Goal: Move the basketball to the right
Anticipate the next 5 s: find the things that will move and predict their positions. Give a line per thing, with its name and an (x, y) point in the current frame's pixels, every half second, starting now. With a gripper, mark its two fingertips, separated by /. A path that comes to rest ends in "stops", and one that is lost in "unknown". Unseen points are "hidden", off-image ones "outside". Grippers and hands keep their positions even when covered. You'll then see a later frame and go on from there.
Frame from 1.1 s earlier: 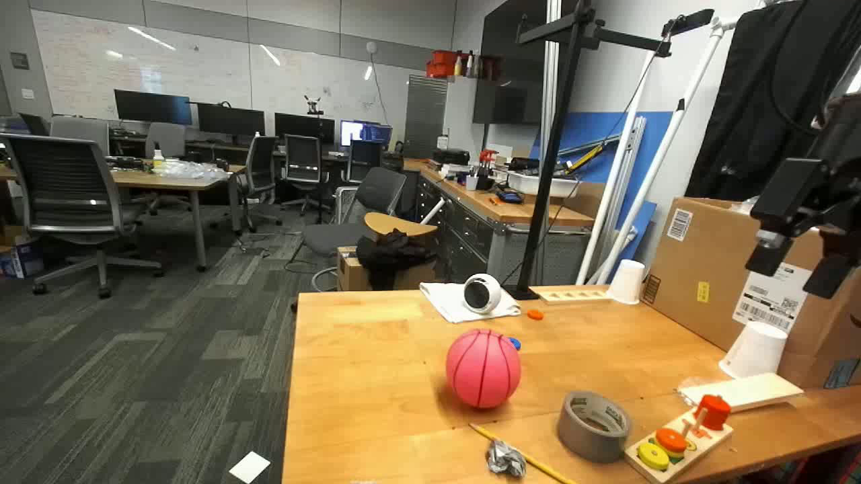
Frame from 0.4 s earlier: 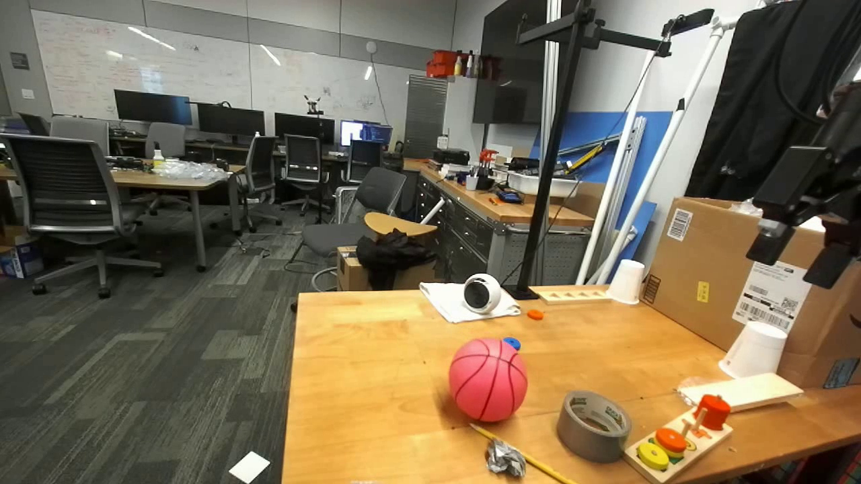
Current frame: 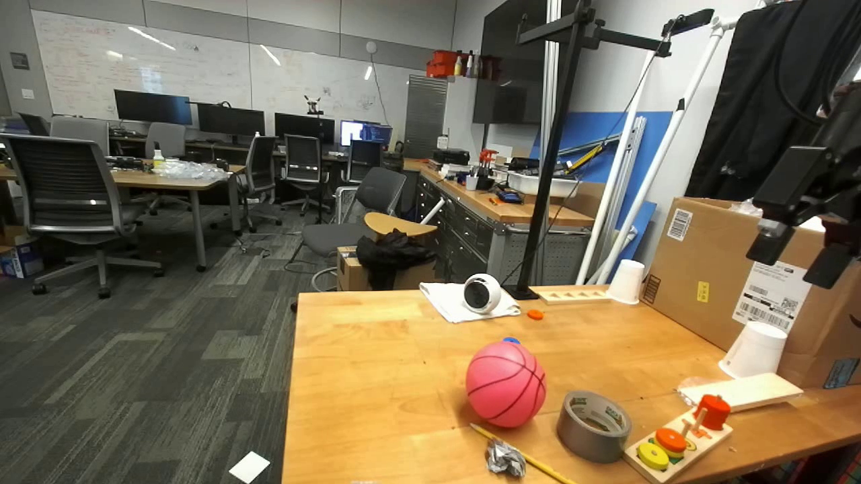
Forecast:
pink basketball: (506, 384) (501, 384) (490, 379) (496, 381) (502, 383) (497, 381) (497, 381) (527, 362) (567, 341) (608, 322) (640, 309)
gripper: (814, 282)/(761, 263) (814, 282)/(761, 263) (795, 297)/(744, 282) (704, 334)/(668, 356) (572, 368)/(533, 410) (453, 380)/(407, 415) (433, 403)/(390, 425) (509, 334)/(483, 344) (592, 238)/(581, 257) (615, 298)/(623, 324) (612, 323)/(618, 351)

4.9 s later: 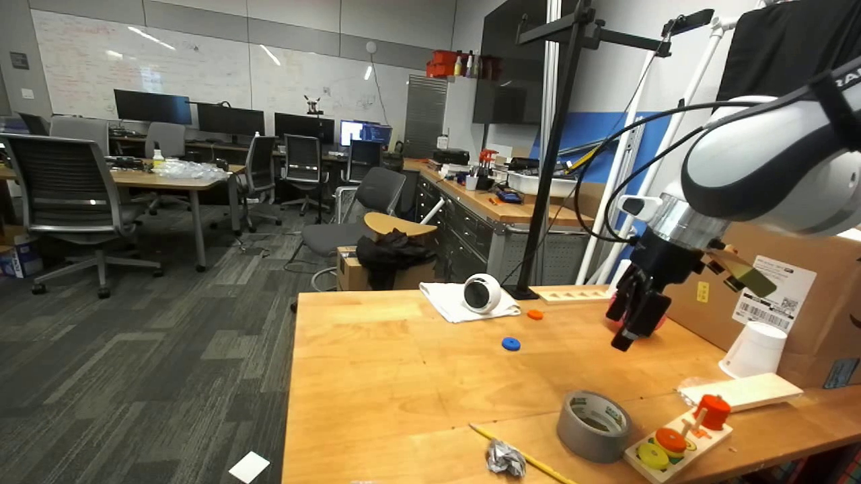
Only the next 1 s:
pink basketball: (636, 309) (662, 304) (649, 298)
gripper: (612, 319)/(618, 346) (620, 348)/(623, 373) (628, 354)/(628, 376)

